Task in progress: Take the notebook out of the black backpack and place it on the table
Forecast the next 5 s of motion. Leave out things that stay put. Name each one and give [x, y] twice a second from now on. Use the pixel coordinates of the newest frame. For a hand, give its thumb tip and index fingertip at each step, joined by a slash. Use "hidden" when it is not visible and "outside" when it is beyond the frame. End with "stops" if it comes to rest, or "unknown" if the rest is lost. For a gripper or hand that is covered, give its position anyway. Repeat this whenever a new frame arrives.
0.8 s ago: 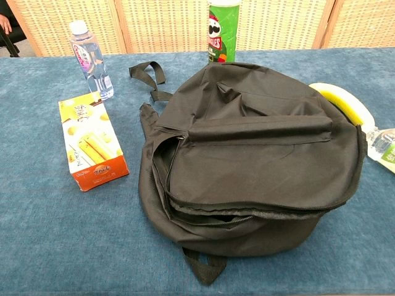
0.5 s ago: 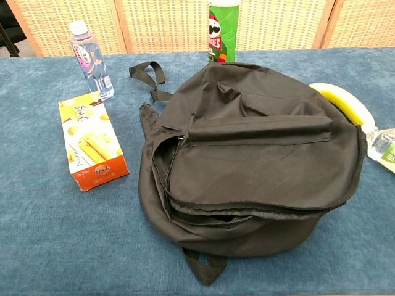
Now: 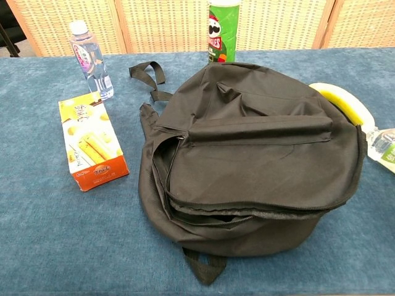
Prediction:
black backpack: [247, 163] [247, 163] [246, 163] [245, 165] [242, 163] [236, 149] [236, 140] [234, 134] [233, 128] [233, 123] [232, 122]
white and yellow notebook: hidden hidden hidden hidden [262, 158] [255, 154] [253, 154] [253, 153] [254, 152] [256, 151] [260, 150]
left robot hand: outside outside outside outside outside [28, 182]/[91, 86] [111, 200]/[172, 118] [179, 204]/[236, 138] [207, 206]/[267, 141] [218, 206]/[274, 144] [229, 199]/[278, 142]
right robot hand: outside [394, 200]/[321, 123] [355, 223]/[308, 178] [320, 162]/[307, 173] [280, 101]/[271, 99] [258, 51]/[250, 47] [268, 35]/[260, 31] [265, 27]/[256, 22] [268, 15]/[260, 10] [268, 7]/[262, 2] [265, 4]/[259, 0]

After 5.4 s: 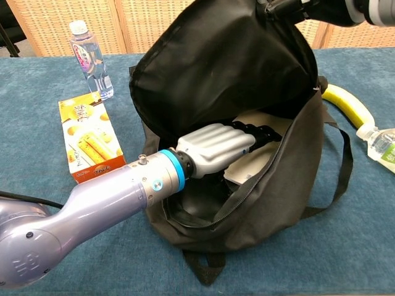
black backpack: [230, 121] [228, 117] [233, 116] [240, 121] [245, 136] [247, 152] [246, 162] [247, 165] stops
white and yellow notebook: [262, 150] [259, 149] [248, 148] [221, 136] [167, 83] [93, 29] [3, 38] [0, 136] [0, 147] [0, 193] [0, 203]
left robot hand: [239, 192]/[282, 139] [240, 182]/[271, 149] [235, 166]/[259, 150] [208, 130]/[230, 125] [174, 98]/[197, 92] outside outside outside outside outside outside
right robot hand: [262, 2]/[257, 0] [266, 0]/[261, 0] [281, 0]/[276, 0] [309, 9]/[302, 6] [331, 36]/[323, 29] [326, 70]/[318, 64] [323, 103]/[314, 94] [329, 150]/[302, 126] [346, 171]/[286, 112] [387, 115]/[352, 51] outside

